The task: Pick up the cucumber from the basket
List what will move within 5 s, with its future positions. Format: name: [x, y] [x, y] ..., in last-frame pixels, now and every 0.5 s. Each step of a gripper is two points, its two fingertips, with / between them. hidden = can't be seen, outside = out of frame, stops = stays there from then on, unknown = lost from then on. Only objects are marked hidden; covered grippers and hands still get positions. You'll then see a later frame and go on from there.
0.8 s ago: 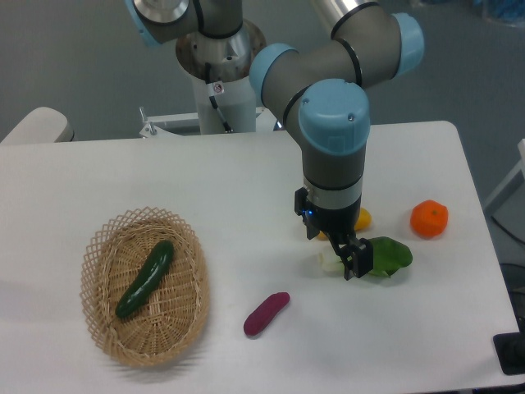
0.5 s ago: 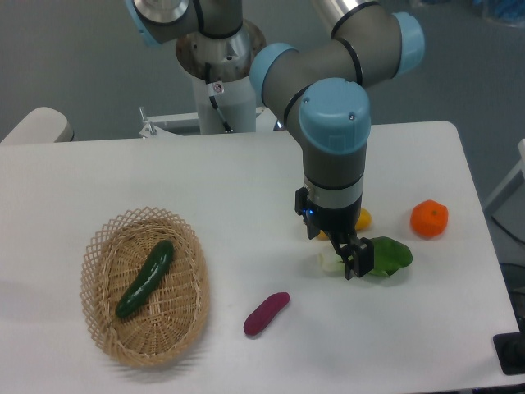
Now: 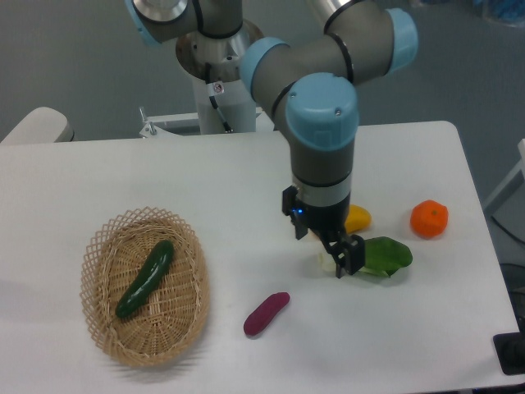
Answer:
dark green cucumber: [146, 279] [146, 279] [146, 279] [146, 279] [146, 279] [146, 279] [148, 281] [150, 283] [150, 292] [175, 297] [221, 289]
gripper: [344, 273]/[306, 237] [314, 265]/[270, 238] [255, 272]/[206, 257] [222, 270]/[177, 254] [189, 281]/[149, 262] [182, 277]/[144, 258] [174, 284]/[137, 264] [168, 284]/[147, 272] [160, 290]/[150, 285] [186, 302]/[175, 295] [238, 294]/[228, 286]

